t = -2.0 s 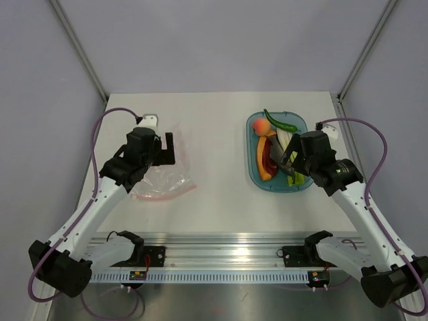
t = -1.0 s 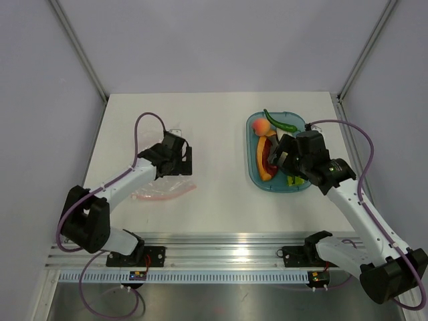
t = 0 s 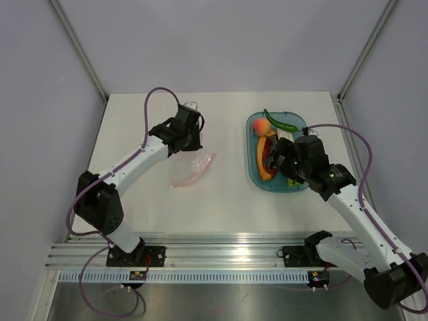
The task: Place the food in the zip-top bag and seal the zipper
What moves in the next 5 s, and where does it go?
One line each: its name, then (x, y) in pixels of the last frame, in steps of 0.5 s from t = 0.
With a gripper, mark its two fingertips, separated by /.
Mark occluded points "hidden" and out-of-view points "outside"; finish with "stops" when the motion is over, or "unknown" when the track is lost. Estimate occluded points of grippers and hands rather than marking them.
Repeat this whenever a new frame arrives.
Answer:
clear zip-top bag with pink zipper: (190, 155) (206, 143) (207, 141) (205, 142) (201, 149) (197, 147) (197, 141) (201, 148) (198, 146) (201, 159) (206, 154)
robot's left gripper: (197, 146)/(197, 146) (206, 137)/(206, 137) (207, 136)/(207, 136) (193, 140)/(213, 136) (178, 152)/(198, 159) (177, 157)/(196, 164) (192, 169)/(207, 176) (187, 162)/(187, 162) (179, 147)/(179, 147) (207, 167)/(207, 167) (215, 160)/(215, 160)
robot's right gripper: (264, 162)/(284, 171) (227, 171)/(247, 175) (213, 168)/(231, 169) (223, 161)/(223, 161) (216, 155)/(216, 155) (210, 162)/(210, 162) (207, 160)/(207, 160) (214, 165)/(214, 165) (213, 160)/(213, 160) (227, 154)/(237, 157) (257, 150)/(272, 153)

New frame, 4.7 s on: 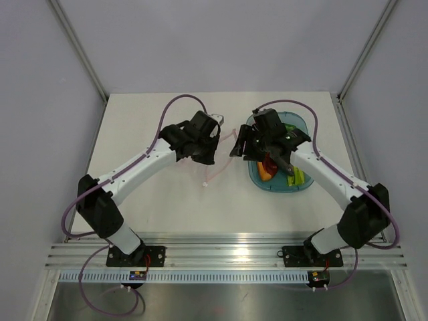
clear zip-top bag with pink zipper: (206, 155) (206, 152) (196, 164) (195, 163) (194, 159) (205, 156) (214, 154) (213, 154) (212, 154) (211, 157) (205, 161)
grey toy fish: (279, 154) (279, 154) (279, 154) (281, 153) (281, 154) (284, 136) (273, 122) (241, 120) (244, 123) (248, 129) (242, 136)
robot's left gripper: (213, 163)/(213, 163) (216, 159)/(216, 159) (203, 167)/(203, 167) (213, 167)/(213, 167) (215, 165)/(215, 165) (219, 164)/(219, 164) (229, 153)/(229, 153) (231, 150)/(231, 150) (227, 149)/(227, 149) (231, 146)/(231, 146) (233, 143)/(233, 143)
robot's right gripper: (232, 155)/(244, 158) (267, 154)/(283, 158) (272, 160)/(290, 161) (276, 160)/(290, 160) (282, 158)/(282, 158) (284, 147)/(284, 147) (278, 131)/(278, 131) (241, 130)/(241, 130) (242, 132)/(242, 132) (249, 140)/(249, 140) (238, 147)/(238, 147)

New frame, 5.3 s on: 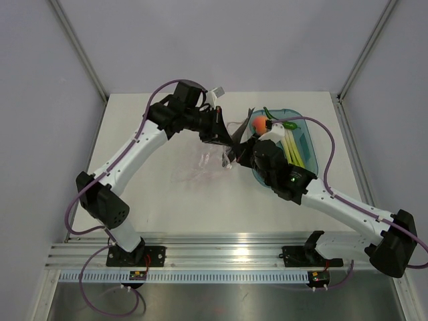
clear zip-top bag with pink zipper: (208, 157) (211, 166) (224, 155) (230, 154) (226, 153) (221, 146) (219, 147) stops
grey toy fish: (237, 138) (232, 151) (229, 164) (230, 168) (227, 169) (226, 163) stops
robot's left gripper: (234, 144)/(234, 144) (235, 152)/(235, 152) (235, 144)/(235, 144) (235, 145)/(235, 145) (225, 142)/(225, 142) (214, 148)/(214, 148) (208, 142)/(208, 142) stops
robot's right gripper: (236, 147)/(236, 147) (232, 157)/(232, 157) (231, 163)/(241, 163) (249, 154)/(268, 158) (243, 153)/(243, 153) (232, 154)/(236, 155) (266, 123)/(284, 129) (269, 156)/(285, 163) (266, 163)/(278, 169) (273, 161)/(273, 161) (278, 161)/(278, 161)

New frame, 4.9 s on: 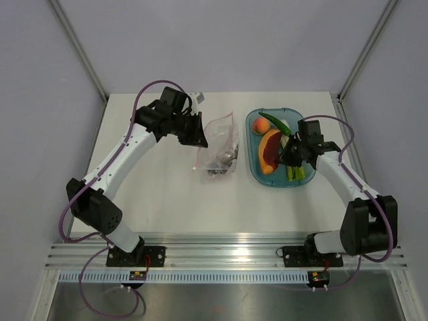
clear zip-top bag with pink zipper: (217, 147) (217, 147) (217, 147) (217, 147) (217, 144) (217, 142) (215, 142) (215, 141) (205, 130) (197, 126) (199, 128)
grey toy fish: (224, 162) (224, 162) (224, 162) (224, 162) (223, 160) (221, 158) (218, 158) (217, 157) (205, 145) (195, 145) (198, 146)
orange and dark red meat slab: (270, 151) (265, 163) (263, 167) (263, 167) (263, 167) (263, 167) (265, 165) hidden (291, 121) (261, 120) (227, 123)
green chili pepper: (277, 122) (274, 132) (274, 142) stops
robot's left gripper: (207, 145)/(207, 145) (207, 145)/(207, 145) (208, 145)/(208, 145) (208, 145)/(208, 145) (208, 141)/(208, 141) (211, 134)/(211, 134) (210, 135)/(210, 135) (210, 136)/(210, 136) (196, 117)/(196, 117) (195, 120)/(195, 120) (198, 118)/(198, 118)
robot's right gripper: (277, 161)/(277, 161) (274, 175)/(274, 175) (266, 170)/(277, 179) (268, 161)/(282, 169) (256, 174)/(274, 169) (257, 186)/(274, 174) (255, 185)/(268, 173) (271, 169)/(271, 169) (297, 133)/(297, 133) (272, 130)/(272, 130) (233, 129)/(233, 129)

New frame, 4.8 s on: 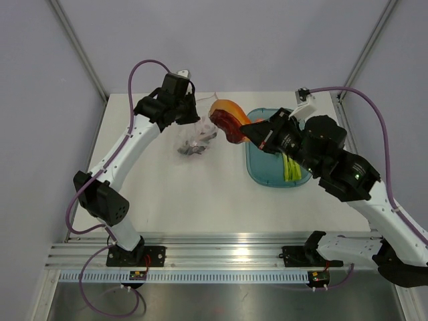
clear zip-top bag with pink zipper: (198, 127) (203, 129) (211, 133) (212, 137) (212, 140) (214, 146) (213, 149) (208, 139) (204, 140) (202, 148) (202, 148)
grey toy fish: (197, 145) (201, 147) (209, 152) (208, 156) (207, 156) (210, 164) (212, 168) (204, 157) (196, 153) (194, 157) (193, 157)
orange and dark red meat slab: (230, 121) (219, 126) (218, 133) (216, 137) (214, 141) (216, 148) (217, 148) (212, 139) (209, 141) (209, 148) (207, 149)
robot's left gripper: (198, 118)/(198, 118) (200, 119)/(200, 119) (206, 120)/(206, 120) (210, 129)/(210, 129) (212, 130)/(212, 130) (212, 130)/(212, 130) (208, 129)/(208, 129) (203, 113)/(203, 113) (204, 133)/(204, 133) stops
robot's right gripper: (243, 128)/(243, 128) (231, 131)/(231, 131) (228, 133)/(228, 133) (219, 135)/(219, 135) (219, 136)/(219, 136) (219, 133)/(232, 141) (281, 130)/(296, 136) (285, 149)/(303, 152) (279, 154)/(295, 156) (285, 153)/(295, 154) (291, 147)/(291, 147)

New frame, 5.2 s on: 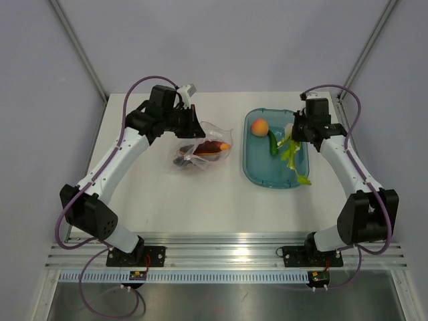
clear zip-top bag with pink zipper: (202, 148) (202, 148) (202, 148) (201, 148) (201, 149) (201, 148) (201, 149) (201, 149) (201, 149) (205, 146) (215, 142)
grey toy fish: (193, 157) (193, 157) (193, 157) (192, 158) (192, 158) (192, 159) (192, 159) (191, 159) (191, 159) (195, 159) (207, 159)
orange and dark red meat slab: (207, 149) (207, 149) (207, 149) (207, 150) (206, 151) (206, 150) (206, 151) (205, 151) (205, 151) (210, 148) (219, 141)
celery stalk: (292, 150) (269, 157) (256, 162) (256, 162) (256, 162) (256, 162) (256, 163) (260, 154) (271, 127) (270, 103) (251, 94)
robot's left gripper: (205, 135)/(205, 135) (205, 135)/(205, 135) (205, 135)/(205, 135) (205, 136)/(205, 136) (205, 139)/(205, 139) (205, 137)/(205, 137) (204, 138)/(204, 138) (204, 138)/(204, 138) (204, 138)/(204, 138) (207, 131)/(207, 131) (217, 120)/(217, 120)
robot's right gripper: (293, 135)/(293, 135) (271, 143)/(271, 143) (265, 146)/(273, 147) (273, 164)/(285, 161) (267, 166)/(276, 156) (259, 172)/(268, 156) (256, 165)/(257, 162) (261, 151)/(261, 151) (275, 128)/(275, 128) (275, 103)/(275, 103) (256, 95)/(256, 95)

